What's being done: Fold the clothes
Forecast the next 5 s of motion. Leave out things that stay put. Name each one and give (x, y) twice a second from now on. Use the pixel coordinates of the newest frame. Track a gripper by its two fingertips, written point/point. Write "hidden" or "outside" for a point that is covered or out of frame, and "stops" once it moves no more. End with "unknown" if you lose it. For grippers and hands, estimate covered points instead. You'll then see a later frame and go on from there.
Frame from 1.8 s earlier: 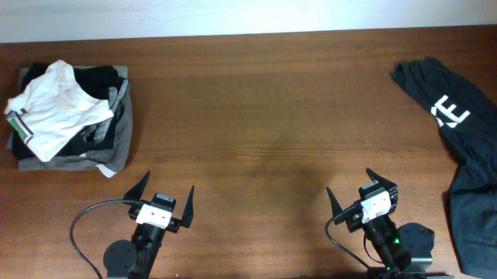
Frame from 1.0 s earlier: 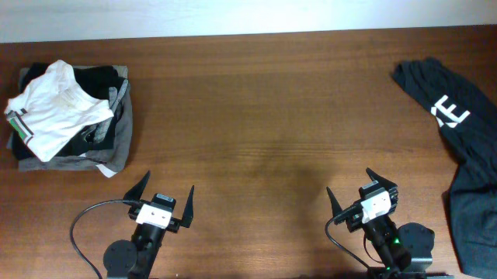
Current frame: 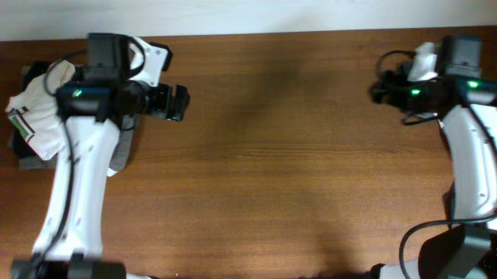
dark Nike T-shirt: (471, 159) (431, 152) (391, 145) (351, 138) (311, 134) (305, 131) (309, 130) (310, 134) (312, 139) (312, 138) (281, 126)
robot's left gripper: (146, 90)/(186, 100) (177, 97)/(212, 108) (148, 66)/(192, 80) (229, 90)/(240, 95) (168, 92)/(176, 94) (168, 61)/(192, 66) (228, 76)/(228, 76) (198, 106)/(198, 106) (232, 91)/(248, 102) (229, 80)/(229, 80) (161, 61)/(161, 61)
robot's right gripper: (364, 92)/(396, 103) (433, 115)/(456, 132) (278, 110)/(301, 101) (381, 123)/(409, 140) (408, 126)/(435, 145) (403, 114)/(403, 114) (406, 118)/(407, 118) (412, 118)/(412, 119) (414, 117)/(418, 118) (417, 116)/(419, 116) (412, 129)/(417, 131)

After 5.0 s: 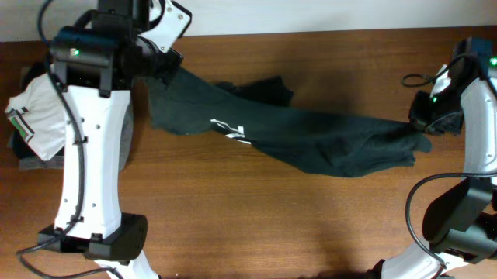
dark Nike T-shirt: (281, 126) (268, 130) (255, 134) (255, 134) (266, 136) (258, 128) (255, 128) (260, 126) (262, 137) (262, 146) (262, 146)
robot's left gripper: (161, 61)/(161, 61) (161, 98)/(161, 98) (154, 88)/(154, 88) (154, 85)/(154, 85) (153, 81)/(153, 81) (151, 81)/(151, 81) (151, 80)/(151, 80) (151, 80)/(151, 80) (133, 72)/(133, 72) stops
robot's right gripper: (412, 129)/(417, 131) (370, 151)/(371, 151) (345, 173)/(346, 173) (323, 161)/(328, 161) (330, 149)/(341, 148) (341, 131)/(355, 134) (359, 160)/(371, 168) (417, 123)/(417, 123) (384, 190)/(392, 195) (351, 190)/(362, 196) (351, 189)/(358, 192)

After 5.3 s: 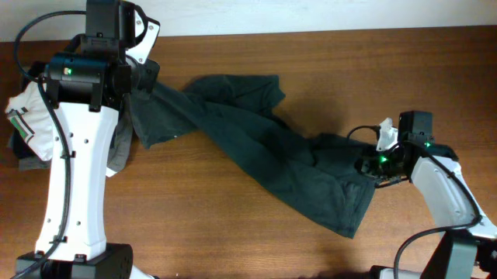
dark Nike T-shirt: (262, 146) (270, 137) (277, 128) (289, 119) (293, 96) (282, 80) (285, 101) (288, 122) (296, 133) stops
robot's left gripper: (133, 72)/(133, 72) (133, 72)/(133, 72) (133, 72)/(133, 72) (79, 45)/(79, 45) outside (177, 133)/(177, 133) (132, 164)/(147, 163) (156, 92)/(171, 94) (177, 123)/(180, 123) (153, 102)/(159, 103) (208, 85)/(208, 85)
robot's right gripper: (354, 165)/(359, 167) (353, 190)/(354, 190) (351, 192)/(351, 192) outside outside (401, 145)/(402, 145) (423, 181)/(446, 191) (389, 142)/(391, 143) (423, 152)/(433, 159) (401, 166)/(401, 166) (370, 108)/(373, 110)

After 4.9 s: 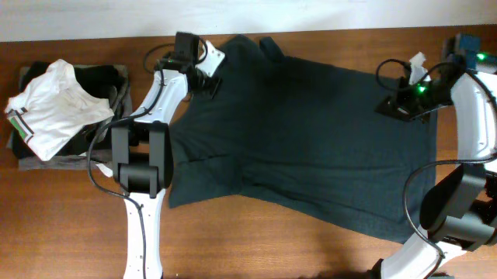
dark Nike T-shirt: (304, 138) (269, 132) (264, 131) (268, 132) (274, 134) (278, 136) (278, 135) (278, 135) (277, 131) (275, 120) (276, 122)
robot's left gripper: (216, 82)/(216, 82) (159, 70)/(172, 73) (122, 119)/(136, 121) (169, 205)/(177, 204) (163, 199)/(186, 194) (170, 185)/(187, 185) (175, 184)/(175, 184) (174, 175)/(174, 175) (172, 164)/(172, 164) (169, 114)/(170, 114) (164, 160)/(180, 161)
robot's right gripper: (376, 109)/(379, 111) (381, 125)/(381, 125) (423, 133)/(427, 136) (359, 201)/(371, 212) (404, 189)/(415, 203) (398, 187)/(409, 201) (398, 188)/(409, 202) (409, 205)/(416, 219) (419, 188)/(419, 188) (418, 146)/(419, 146) (400, 168)/(411, 185)

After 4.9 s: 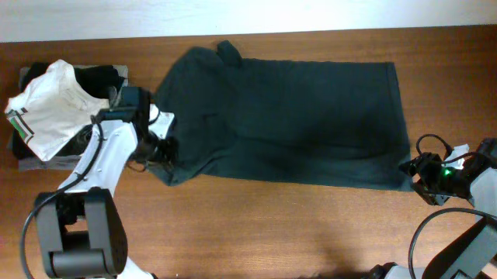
dark Nike T-shirt: (276, 122) (276, 122) (277, 121) (278, 120) (278, 120) (281, 124) (285, 129) (281, 135) stops
robot's left gripper: (160, 156)/(178, 158) (163, 133)/(175, 135) (165, 102)/(165, 102) (172, 88)/(173, 89) (162, 171)/(172, 171) (163, 162)/(163, 162) (159, 169)/(166, 169) (132, 164)/(151, 164) (138, 131)/(162, 130) stops
robot's right gripper: (400, 167)/(411, 185) (400, 168)/(411, 186) (400, 167)/(412, 185) (400, 167)/(412, 185) (400, 173)/(412, 192) (403, 188)/(404, 189) (415, 199)/(415, 199) (417, 189)/(427, 202) (381, 176)/(385, 178) (366, 169)/(378, 173) (375, 164)/(377, 165)

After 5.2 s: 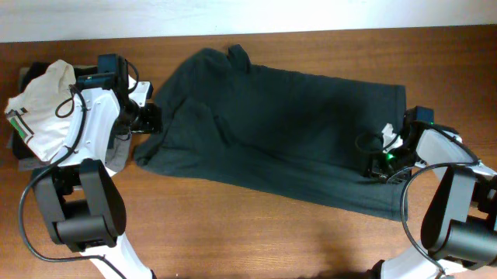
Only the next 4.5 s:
dark Nike T-shirt: (280, 135) (280, 134) (280, 134) (280, 133) (280, 133) (280, 132) (282, 132) (287, 133) (291, 144) (295, 155)
robot's left gripper: (138, 130)/(163, 129) (138, 130)/(163, 129) (138, 130)/(163, 129) (138, 130)/(163, 129) (207, 121)/(228, 132) (205, 115)/(207, 116) (163, 119)/(187, 125) (170, 134)/(177, 133) (160, 201)/(160, 201) (201, 53)/(221, 60)
robot's right gripper: (364, 175)/(374, 178) (376, 160)/(376, 160) (387, 174)/(400, 180) (402, 166)/(415, 172) (395, 158)/(409, 166) (398, 162)/(411, 168) (415, 165)/(427, 174) (387, 193)/(387, 193) (397, 227)/(397, 227) (399, 122)/(410, 133)

